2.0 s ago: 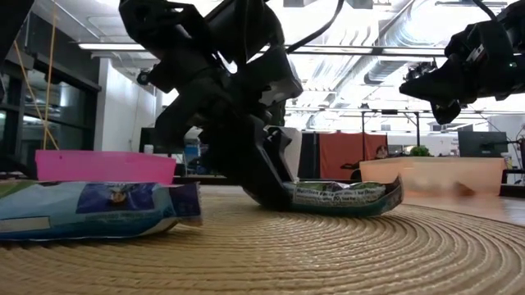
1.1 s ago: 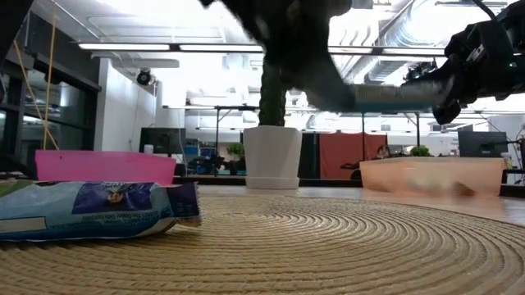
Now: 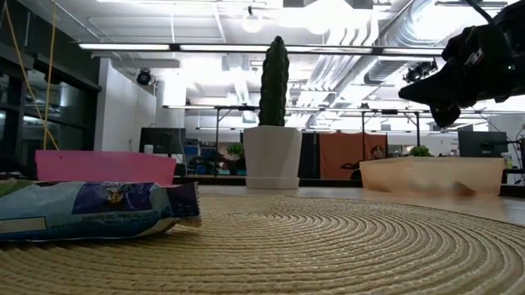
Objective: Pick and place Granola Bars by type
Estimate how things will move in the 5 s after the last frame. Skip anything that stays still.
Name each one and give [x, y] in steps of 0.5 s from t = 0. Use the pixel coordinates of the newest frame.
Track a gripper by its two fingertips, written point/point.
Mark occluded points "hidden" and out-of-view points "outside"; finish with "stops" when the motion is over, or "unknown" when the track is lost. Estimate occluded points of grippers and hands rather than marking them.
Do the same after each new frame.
teal granola bar: hidden [185, 38] [162, 95] [140, 145] [131, 160] [130, 163] hidden hidden hidden hidden hidden
robot's left gripper: outside [179, 40]/[184, 41] [135, 98]/[140, 100] [138, 147]/[144, 149] [130, 161]/[135, 162] [129, 163]/[138, 166] [134, 142]/[149, 144] [185, 50]/[191, 36] outside outside [41, 52]/outside

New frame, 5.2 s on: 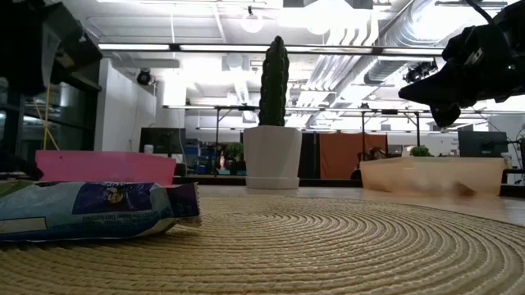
blue and purple granola bar: [95, 211] [95, 211] [95, 211] [93, 211] [89, 209] [94, 162] [187, 32] hidden hidden hidden hidden
robot's left gripper: [30, 91]/outside [66, 122]/outside [80, 190]/outside [76, 232]/outside [57, 242]/outside [59, 185]/[26, 189] [174, 54]/[169, 47] outside outside outside outside

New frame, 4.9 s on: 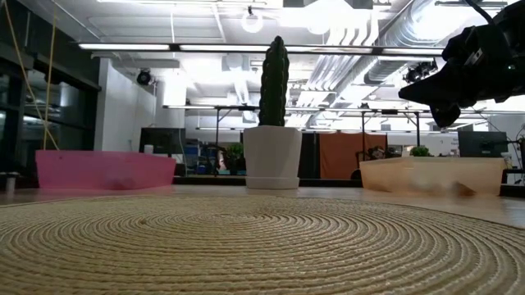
blue and purple granola bar: hidden [119, 79] [119, 123] hidden hidden hidden hidden hidden hidden hidden hidden
robot's left gripper: outside [134, 40]/[139, 42] [131, 136]/[136, 136] [127, 161]/[132, 161] [131, 173]/[144, 171] [134, 133]/[156, 124] [151, 36]/[153, 24] outside outside outside outside

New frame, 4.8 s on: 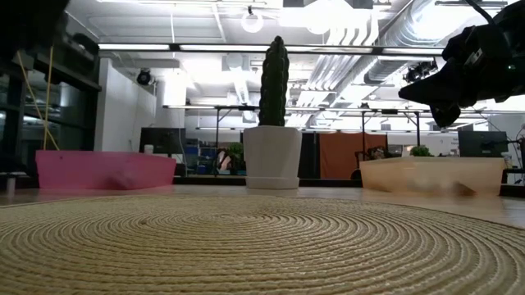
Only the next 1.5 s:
robot's left gripper: outside [78, 15]/[78, 15] [114, 58]/[114, 58] [114, 58]/[114, 58]

